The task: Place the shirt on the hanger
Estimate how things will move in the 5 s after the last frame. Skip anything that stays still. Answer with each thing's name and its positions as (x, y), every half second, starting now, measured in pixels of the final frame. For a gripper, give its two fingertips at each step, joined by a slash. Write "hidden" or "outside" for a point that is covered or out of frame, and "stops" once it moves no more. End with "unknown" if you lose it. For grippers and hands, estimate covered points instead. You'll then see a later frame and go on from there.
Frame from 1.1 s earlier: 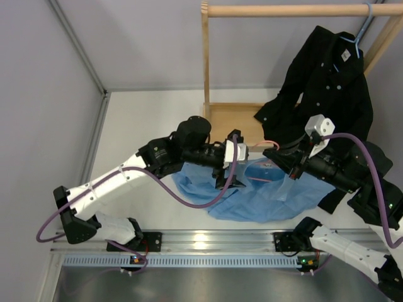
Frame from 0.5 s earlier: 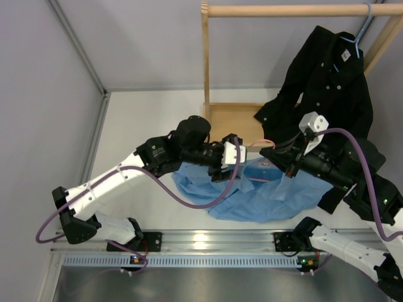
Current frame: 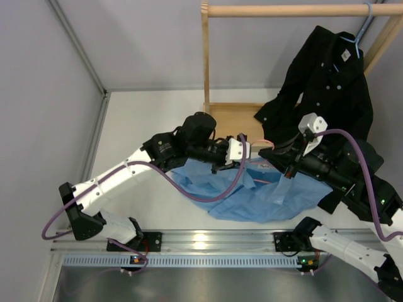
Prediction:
light blue shirt: (252, 189) (247, 187) (247, 191) (247, 191) (252, 185) (268, 167) (275, 120) (282, 126) (278, 136) (275, 137) (275, 129)
pink hanger: (262, 166) (254, 164) (254, 173) (258, 169) (269, 158) (296, 121) (315, 51) (318, 53) (312, 65) (313, 66) (316, 54)
robot's left gripper: (244, 165)/(244, 166) (238, 165)/(238, 165) (237, 173)/(237, 174) (239, 170)/(239, 171) (245, 145)/(242, 164) (183, 102)/(206, 117) (150, 135)/(174, 144) (152, 155)/(174, 165) (150, 157)/(172, 166) (146, 155)/(169, 162) (142, 154)/(165, 159)
robot's right gripper: (259, 152)/(259, 152) (269, 177)/(279, 157) (277, 185)/(283, 170) (270, 181)/(271, 179) (282, 174)/(282, 174) (306, 141)/(306, 141) (324, 75)/(324, 75) (334, 70)/(334, 70) (304, 92)/(304, 92) (310, 80)/(310, 80) (317, 72)/(317, 72)

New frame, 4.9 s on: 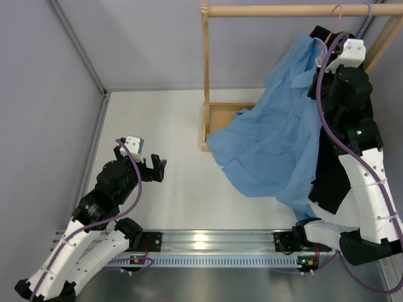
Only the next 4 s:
light blue shirt: (275, 132) (275, 122) (272, 125) stops
pink hanger: (318, 59) (310, 42) (296, 46) (294, 50) stops
robot's left gripper: (142, 154)/(166, 160) (142, 154)/(165, 159) (142, 154)/(165, 159) (142, 154)/(165, 159) (135, 153)/(159, 156) (113, 155)/(138, 149) (108, 158)/(133, 151) (111, 161)/(135, 156) (114, 161)/(139, 157)
robot's right gripper: (317, 75)/(317, 75) (308, 61)/(308, 61) (294, 64)/(294, 64) (288, 68)/(290, 68) (288, 69)/(318, 71) (312, 132)/(342, 134) (316, 164)/(346, 165) (319, 166)/(349, 168) (319, 166)/(349, 168)

